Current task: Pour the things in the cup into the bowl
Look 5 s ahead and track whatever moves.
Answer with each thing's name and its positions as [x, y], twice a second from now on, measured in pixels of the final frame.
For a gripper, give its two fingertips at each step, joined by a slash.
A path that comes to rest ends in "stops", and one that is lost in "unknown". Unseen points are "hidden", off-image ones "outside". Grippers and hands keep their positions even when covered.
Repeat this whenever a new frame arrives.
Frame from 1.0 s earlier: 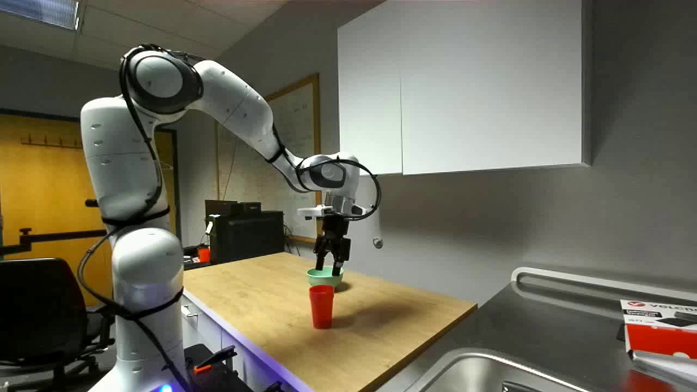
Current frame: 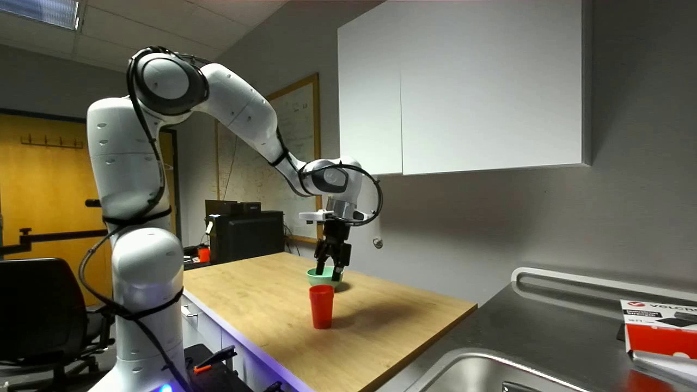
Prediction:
red plastic cup: [321, 306] [321, 306] [321, 306] [322, 306] [325, 303] [332, 289] [331, 265] [328, 251] [327, 248] [328, 245] [330, 240]
gripper: [336, 281]/[320, 275] [333, 300]/[319, 291] [328, 312]/[318, 302] [326, 311]/[322, 307] [329, 304]/[328, 303] [337, 290]/[337, 290] [334, 262]/[334, 262] [329, 242]/[329, 242] [324, 242]/[324, 243] [323, 240]/[323, 241] [325, 233]/[326, 234]

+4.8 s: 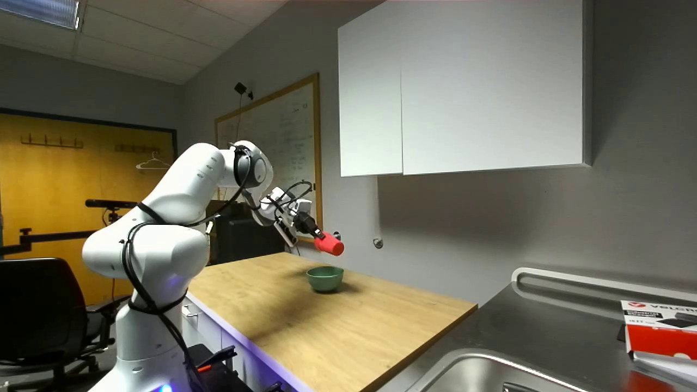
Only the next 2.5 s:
red plastic cup: [329, 244] [332, 234] [332, 227] [331, 221] [332, 215] [332, 211]
gripper: [323, 237]/[324, 238] [327, 227]/[328, 228] [325, 221]/[326, 222] [323, 215]/[324, 216] [323, 209]/[325, 209] [323, 206]/[324, 206]

